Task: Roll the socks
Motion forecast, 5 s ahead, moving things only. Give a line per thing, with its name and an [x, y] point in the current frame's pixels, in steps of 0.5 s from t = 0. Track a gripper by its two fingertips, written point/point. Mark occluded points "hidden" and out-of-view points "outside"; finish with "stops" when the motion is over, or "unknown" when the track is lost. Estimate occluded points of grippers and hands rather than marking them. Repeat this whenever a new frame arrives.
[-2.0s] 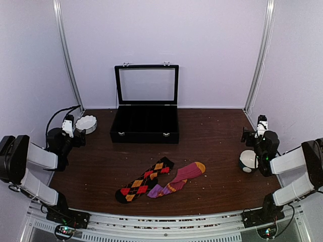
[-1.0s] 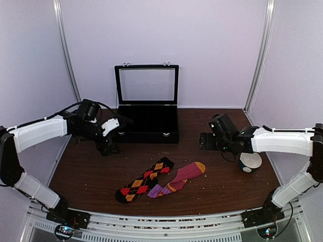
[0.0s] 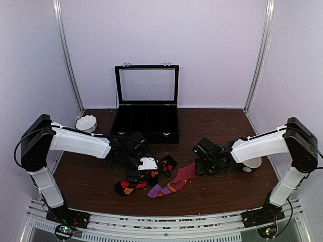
black argyle sock: [145, 177] [137, 170] [128, 162] stops
magenta striped sock: [179, 179] [181, 177] [183, 175] [183, 176] [184, 175] [184, 169] [185, 161] [184, 152] [185, 152] [185, 157] [185, 157]
left gripper: [130, 184]/[137, 184] [128, 181]/[139, 182] [127, 180]/[142, 183] [139, 190]/[154, 194] [150, 192]/[159, 195] [150, 183]/[156, 185] [148, 175]/[152, 177] [149, 169]/[154, 170] [151, 172]/[160, 175] [150, 172]/[163, 174] [155, 166]/[168, 166]
right gripper: [196, 161]/[197, 174] [195, 158]/[196, 171] [193, 154]/[195, 166] [195, 156]/[197, 169] [196, 156]/[198, 169] [199, 154]/[201, 166] [202, 149]/[203, 161] [202, 139]/[202, 152] [202, 137]/[203, 150] [204, 142]/[205, 154] [208, 144]/[209, 156]

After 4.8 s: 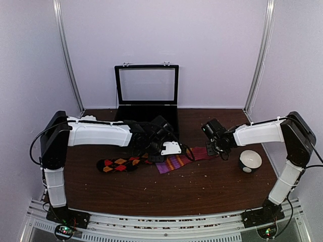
left gripper: [150, 161]/[163, 162] [155, 169]/[168, 170] [157, 175]/[170, 177] [159, 182]/[173, 184] [141, 165]/[156, 167] [117, 159]/[128, 160] [105, 163]/[115, 164] [106, 159]/[117, 158] [120, 168]/[136, 172] [133, 178]/[152, 186] [146, 179]/[163, 187]
right gripper: [206, 144]/[208, 155] [207, 144]/[209, 155] [204, 142]/[206, 154] [201, 140]/[202, 151] [193, 155]/[198, 167] [174, 171]/[186, 182] [159, 179]/[174, 190] [162, 179]/[175, 191] [169, 183]/[181, 193] [174, 183]/[184, 188] [175, 183]/[184, 186]

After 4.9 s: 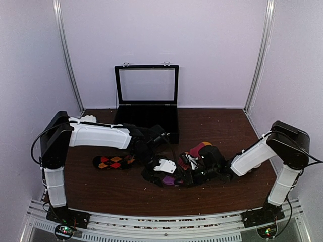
left gripper: [146, 178]/[163, 187] [150, 181]/[166, 189] [154, 181]/[169, 188] [160, 181]/[171, 186] [163, 180]/[172, 183] [162, 180]/[171, 183] [158, 180]/[168, 184] [161, 182]/[168, 185] [166, 185]/[170, 186] stops
right gripper: [175, 183]/[183, 186] [178, 186]/[186, 190] [179, 186]/[187, 189] [180, 185]/[188, 189] [184, 177]/[192, 181] [203, 147]/[206, 153] [198, 141]/[198, 152] [201, 141]/[203, 153] [214, 144]/[220, 157] [204, 170]/[215, 182] [188, 193]/[203, 204]

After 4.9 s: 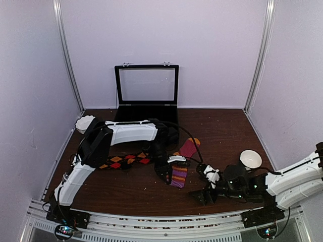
left gripper: [167, 183]/[170, 184] [167, 184]/[170, 185] [166, 184]/[169, 185] [160, 183]/[163, 184] [152, 179]/[156, 180] [152, 177]/[157, 179] [152, 183]/[160, 186] [152, 185]/[161, 188] [152, 185]/[161, 188] [152, 186]/[161, 189] [155, 184]/[164, 187]
right gripper: [189, 193]/[205, 205] [179, 191]/[189, 199] [183, 193]/[192, 202] [179, 188]/[191, 198] [173, 184]/[190, 193] [173, 182]/[187, 188] [175, 181]/[184, 185] [176, 179]/[183, 182] [177, 178]/[183, 182] [178, 178]/[184, 182] [180, 179]/[186, 182]

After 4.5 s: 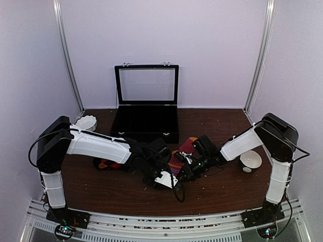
left gripper: [152, 187]/[161, 190] [155, 185]/[164, 187] [158, 183]/[167, 185] [160, 182]/[169, 183] [162, 182]/[169, 183] [164, 182]/[169, 182] [163, 182]/[168, 182] [162, 180]/[168, 180] [160, 176]/[166, 176] [156, 174]/[162, 169] [153, 175]/[159, 167]
right gripper: [178, 178]/[184, 181] [180, 179]/[186, 182] [183, 180]/[188, 183] [184, 183]/[190, 187] [183, 190]/[190, 195] [183, 197]/[191, 203] [181, 198]/[189, 205] [179, 194]/[186, 202] [179, 192]/[187, 200] [177, 189]/[188, 196] [174, 185]/[189, 189]

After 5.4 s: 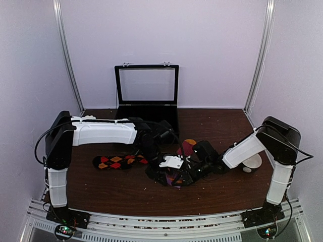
left gripper: [161, 184]/[167, 186] [161, 183]/[166, 185] [162, 183]/[168, 185] [163, 184]/[169, 186] [167, 181]/[171, 183] [168, 180]/[171, 180] [164, 180]/[167, 180] stops
right gripper: [172, 184]/[182, 186] [173, 184]/[182, 185] [173, 184]/[182, 185] [174, 184]/[183, 185] [179, 183]/[188, 187] [184, 185]/[193, 192] [187, 190]/[202, 203] [191, 193]/[206, 207] [191, 194]/[206, 207] [182, 194]/[192, 203] [179, 197]/[188, 204]

